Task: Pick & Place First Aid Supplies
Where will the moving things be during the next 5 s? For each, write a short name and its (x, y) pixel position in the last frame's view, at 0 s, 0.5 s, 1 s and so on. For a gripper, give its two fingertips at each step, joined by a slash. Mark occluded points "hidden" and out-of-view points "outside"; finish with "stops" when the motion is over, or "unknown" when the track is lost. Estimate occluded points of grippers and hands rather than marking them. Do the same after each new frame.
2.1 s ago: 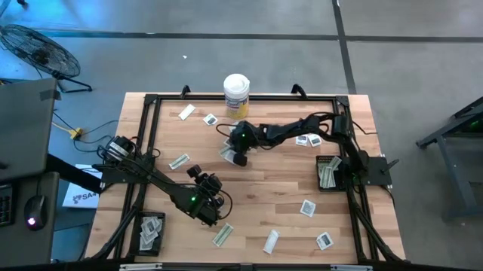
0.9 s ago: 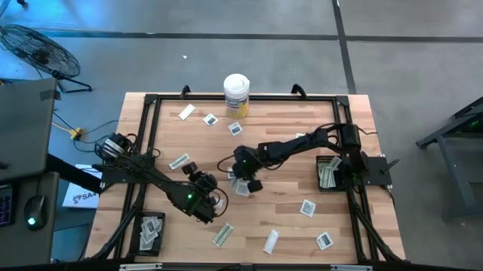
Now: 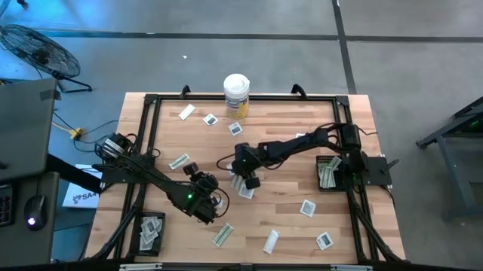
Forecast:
square white wipe packet: (232, 169) (233, 163) (235, 160) (235, 158) (235, 158) (234, 155) (231, 165) (228, 175) (225, 178) hidden hidden
green-printed wrapped bandage: (237, 181) (237, 173) (236, 169) (237, 167) (237, 166) (236, 163) hidden hidden hidden hidden hidden
robot's left gripper: (209, 173)/(211, 177) (210, 173)/(212, 178) (210, 173)/(213, 178) (210, 173)/(213, 178) (210, 173)/(213, 178) (212, 174)/(214, 178) (212, 172)/(215, 177) (224, 178)/(225, 184) (223, 181)/(224, 186) (224, 178)/(225, 183) (225, 178)/(226, 180)
robot's right gripper: (237, 175)/(235, 169) (237, 167)/(237, 165) (237, 164)/(237, 160) (237, 163)/(236, 160) (238, 162)/(238, 159) (238, 157)/(238, 156) (235, 157)/(235, 157) (230, 182)/(230, 182) stops

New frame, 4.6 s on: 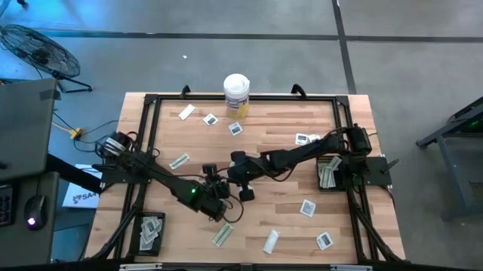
robot's left gripper: (225, 177)/(225, 182) (226, 179)/(226, 180) (207, 194)/(207, 194) (145, 222)/(145, 222) (140, 223)/(140, 223) (138, 223)/(141, 227) (136, 229)/(138, 232) (167, 208)/(168, 210) (185, 192)/(186, 195) (204, 188)/(205, 191) (211, 179)/(212, 182)
robot's right gripper: (227, 182)/(227, 182) (227, 182)/(227, 182) (231, 177)/(231, 172) (234, 169)/(234, 164) (234, 168)/(234, 164) (238, 169)/(238, 163) (236, 171)/(236, 164) (234, 173)/(234, 167) (234, 169)/(235, 163) (237, 165)/(237, 164) (238, 169)/(238, 169)

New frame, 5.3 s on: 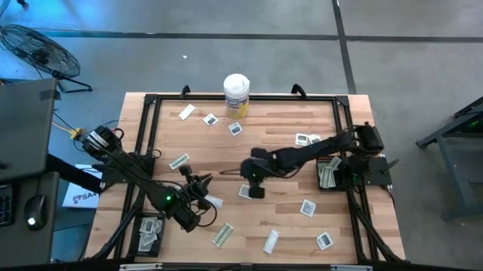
white packet with dark label: (301, 139) (301, 139) (301, 139) (301, 139) (301, 139) (301, 139) (301, 139) (296, 140) (290, 144) (283, 149) (276, 154)
robot's left gripper: (212, 174)/(213, 176) (214, 163)/(215, 165) (214, 152)/(215, 154) (216, 154)/(217, 156) (217, 155)/(218, 157) (219, 159)/(220, 161) stops
robot's right gripper: (246, 177)/(246, 176) (300, 181)/(300, 180) (318, 180)/(318, 180) (327, 176)/(328, 175) (314, 155)/(318, 151) (305, 139)/(308, 137) (313, 138)/(316, 137) (303, 144)/(306, 143) (288, 151)/(291, 150) stops

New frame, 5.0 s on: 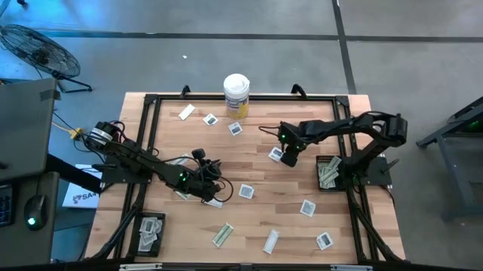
white packet with dark label: (276, 154) (275, 153) (273, 152) (267, 150) stops
white packet with dark label: hidden hidden (283, 153) (269, 152) (255, 156) hidden hidden hidden hidden (154, 225) (151, 234)
robot's left gripper: (220, 160)/(221, 162) (220, 160)/(221, 162) (220, 161)/(221, 163) (231, 163)/(232, 165) (242, 159)/(245, 170) (247, 157)/(250, 169) (248, 160)/(248, 161) (220, 173)/(220, 174) (161, 203)/(161, 203) (149, 218)/(149, 218) (148, 228)/(148, 228)
robot's right gripper: (288, 152)/(290, 149) (286, 151)/(287, 149) (286, 148)/(286, 148) (273, 148)/(273, 148) (261, 151)/(261, 151) (255, 155)/(255, 155) (253, 158)/(254, 158) (251, 162)/(254, 156) (248, 171)/(250, 165) (247, 180)/(248, 174) (247, 180)/(248, 174)

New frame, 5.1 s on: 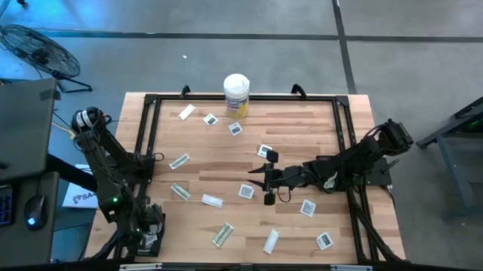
white packet with dark label: (265, 151) (265, 151) (265, 151) (265, 151) (265, 151) (265, 151) (265, 151) (265, 151) (260, 157) (251, 167) (243, 187)
robot's left gripper: (149, 231)/(149, 231) (148, 225)/(148, 229) (153, 206)/(153, 211) (202, 169)/(203, 173) (210, 156)/(212, 160) (211, 156)/(212, 160) (212, 162)/(213, 167) (212, 163)/(213, 167) (212, 163)/(213, 167) (219, 172)/(219, 176) (231, 185)/(229, 194)
robot's right gripper: (247, 180)/(248, 174) (247, 180)/(248, 174) (247, 180)/(248, 174) (247, 180)/(248, 174) (246, 187)/(246, 180) (257, 159)/(259, 154) (262, 159)/(264, 153) (264, 158)/(265, 155) (268, 156)/(269, 155) (254, 169)/(254, 169) (247, 193)/(247, 193)

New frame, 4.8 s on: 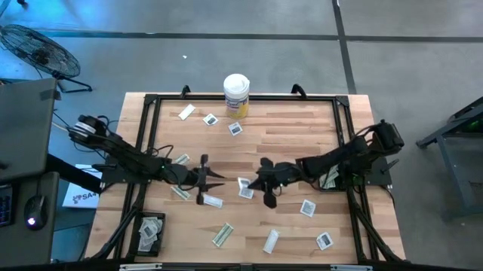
white packet with dark label: (244, 183) (243, 191) (243, 192) (242, 193) hidden hidden hidden hidden hidden hidden hidden
robot's left gripper: (225, 179)/(225, 185) (242, 186)/(239, 197) (243, 191)/(242, 197) (242, 194)/(242, 194) (210, 219)/(210, 219) (163, 226)/(163, 226) (152, 222)/(152, 222) (145, 221)/(145, 221) (144, 219)/(146, 223) (147, 225)/(150, 232) (181, 212)/(183, 220)
robot's right gripper: (248, 187)/(248, 187) (248, 196)/(248, 196) (247, 195)/(247, 195) (244, 194)/(244, 191) (244, 197)/(242, 190) (242, 190)/(241, 183) (244, 198)/(243, 191) (248, 204)/(247, 196) (250, 207)/(249, 200) (249, 192)/(251, 185) (252, 190)/(253, 186)

